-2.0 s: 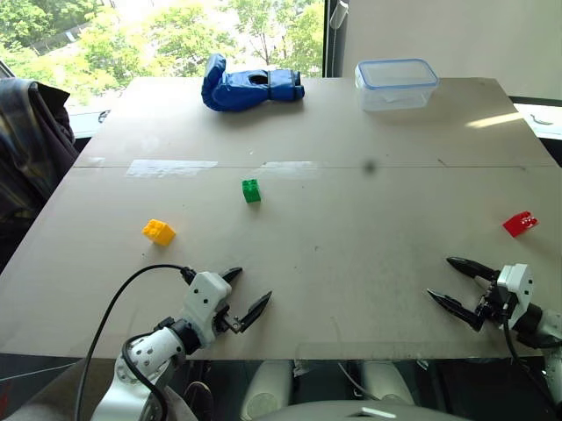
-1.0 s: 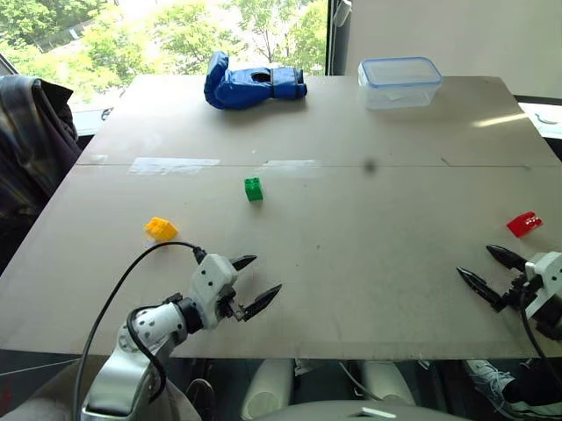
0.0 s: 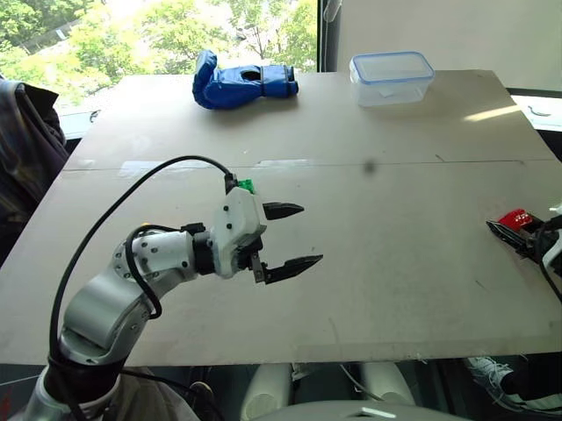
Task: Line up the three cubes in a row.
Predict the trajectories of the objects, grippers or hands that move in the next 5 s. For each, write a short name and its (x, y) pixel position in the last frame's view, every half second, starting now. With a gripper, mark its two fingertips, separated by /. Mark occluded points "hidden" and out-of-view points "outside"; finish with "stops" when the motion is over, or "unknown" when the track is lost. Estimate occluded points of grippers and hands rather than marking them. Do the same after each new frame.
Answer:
red cube: (515, 222) (449, 239) (409, 237) (396, 234) (387, 232) (383, 231) (384, 233) (388, 233) (381, 225) (385, 232) (388, 233)
left gripper: (305, 209)/(323, 255) (294, 223)/(311, 271) (290, 234)/(304, 283) (284, 240)/(298, 290) (280, 242)/(294, 294) (280, 239)/(295, 289) stops
right gripper: (513, 214)/(486, 221) (438, 231)/(429, 245) (397, 230)/(394, 248) (384, 228)/(384, 246) (375, 227)/(377, 245) (371, 226)/(375, 244) (368, 222)/(376, 248) (372, 217)/(381, 247) (367, 218)/(373, 239) (365, 206)/(376, 245) (365, 213)/(379, 251)

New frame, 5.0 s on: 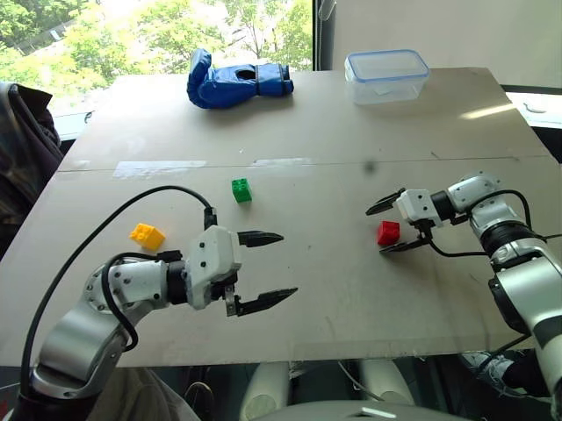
green cube: (241, 190) (241, 190) (240, 190) (247, 189) (248, 188) (250, 188) (257, 188) (284, 191) (336, 227) (349, 232) (349, 234)
yellow cube: (148, 237) (148, 237) (146, 238) (154, 232) (155, 231) (156, 230) (157, 230) (159, 228) (153, 232) stops
left gripper: (284, 238)/(298, 288) (284, 241)/(298, 291) (289, 240)/(302, 290) (219, 200)/(259, 211) (224, 195)/(264, 202) (229, 189)/(268, 192) (246, 186)/(268, 187) (276, 189)/(293, 197) (338, 220)/(342, 237) (350, 225)/(354, 243) (350, 227)/(353, 246)
right gripper: (365, 213)/(379, 251) (375, 204)/(387, 241) (382, 203)/(393, 239) (390, 189)/(387, 230) (405, 189)/(397, 227) (420, 189)/(406, 225) (433, 192)/(417, 227) (451, 204)/(437, 241) (460, 223)/(449, 262) (456, 229)/(444, 270) (457, 228)/(445, 269)

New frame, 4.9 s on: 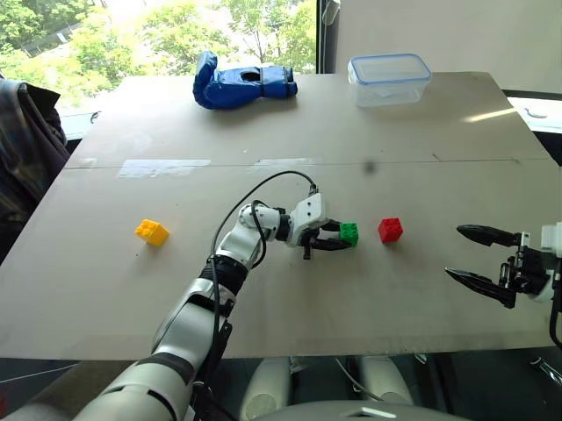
yellow cube: (152, 232) (152, 232) (152, 232) (151, 233) (150, 233) (155, 231) (161, 227) (160, 227) (160, 227) (187, 229) (238, 228)
left gripper: (350, 228)/(353, 245) (348, 223)/(354, 253) (345, 217)/(352, 249) (341, 213)/(348, 245) (320, 204)/(330, 239) (216, 214)/(248, 229) (137, 227)/(183, 221) (136, 228)/(178, 218) (135, 230)/(172, 215) (179, 227)/(197, 222) (235, 223)/(248, 231)
right gripper: (457, 228)/(444, 268) (459, 230)/(447, 270) (460, 229)/(449, 269) (459, 226)/(448, 267) (452, 224)/(443, 265) (426, 206)/(419, 250) (410, 199)/(407, 242) (418, 202)/(413, 245) (425, 205)/(419, 248) (429, 208)/(422, 251) (432, 211)/(423, 254)

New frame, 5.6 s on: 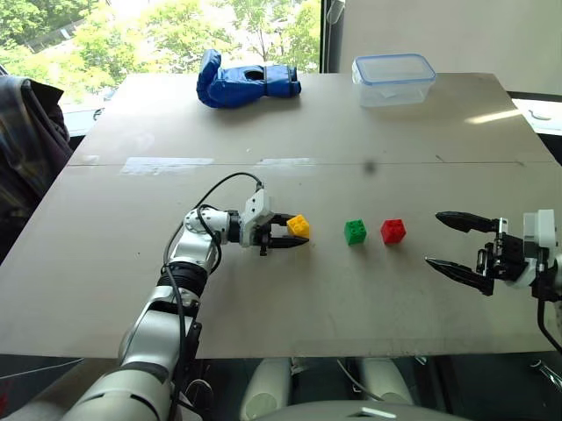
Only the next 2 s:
yellow cube: (299, 227) (307, 237) (310, 241) stops
left gripper: (301, 218)/(309, 240) (315, 226)/(316, 255) (323, 229)/(317, 266) (314, 219)/(313, 253) (311, 220)/(311, 254)

